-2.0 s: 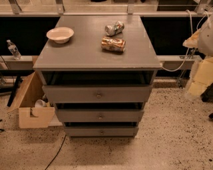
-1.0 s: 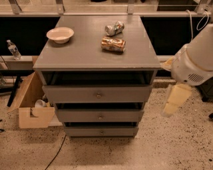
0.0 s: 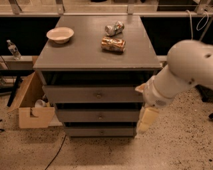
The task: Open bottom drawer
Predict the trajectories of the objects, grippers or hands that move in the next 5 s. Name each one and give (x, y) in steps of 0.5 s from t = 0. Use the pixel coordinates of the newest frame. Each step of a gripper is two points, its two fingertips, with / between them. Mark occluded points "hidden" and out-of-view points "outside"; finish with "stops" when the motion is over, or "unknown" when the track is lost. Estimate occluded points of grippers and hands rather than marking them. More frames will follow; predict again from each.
robot gripper with yellow fingers: (135, 89)/(139, 133) (127, 98)/(131, 140) (119, 108)/(123, 146) (118, 117)/(122, 151) (119, 124)/(121, 155) (118, 124)/(120, 155) (116, 126)/(119, 154) (116, 127)/(118, 154) (116, 127)/(118, 153) (120, 125)/(121, 150) (123, 125)/(123, 147)

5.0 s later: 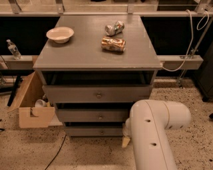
gray drawer with round knob: (101, 130) (101, 130) (101, 131) (101, 131) (101, 131) (101, 131) (101, 131) (101, 131) (101, 131) (101, 134) (101, 137)
robot gripper with yellow fingers: (123, 125)/(123, 147) (123, 126)/(123, 145) (123, 128)/(123, 143) (123, 129)/(123, 144) (123, 128)/(126, 153) (123, 128)/(126, 153) (120, 127)/(124, 152) (119, 127)/(122, 151) (117, 127)/(120, 150) (117, 132)/(118, 144) (118, 139)/(119, 147)

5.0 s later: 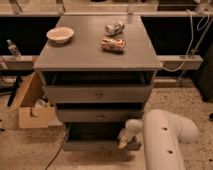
gray drawer with round knob: (101, 137) (101, 137) (101, 137) (101, 138) (101, 138) (101, 138) (101, 140) (101, 144) (101, 146) stops
robot gripper with yellow fingers: (118, 139)/(119, 147) (118, 139)/(118, 147) (118, 139)/(118, 147) (118, 139)/(120, 151) (117, 137)/(122, 162) (116, 140)/(121, 165) (115, 145)/(118, 165) (116, 152)/(117, 163) (117, 156)/(118, 166) (117, 159)/(118, 167) (117, 159)/(118, 167)

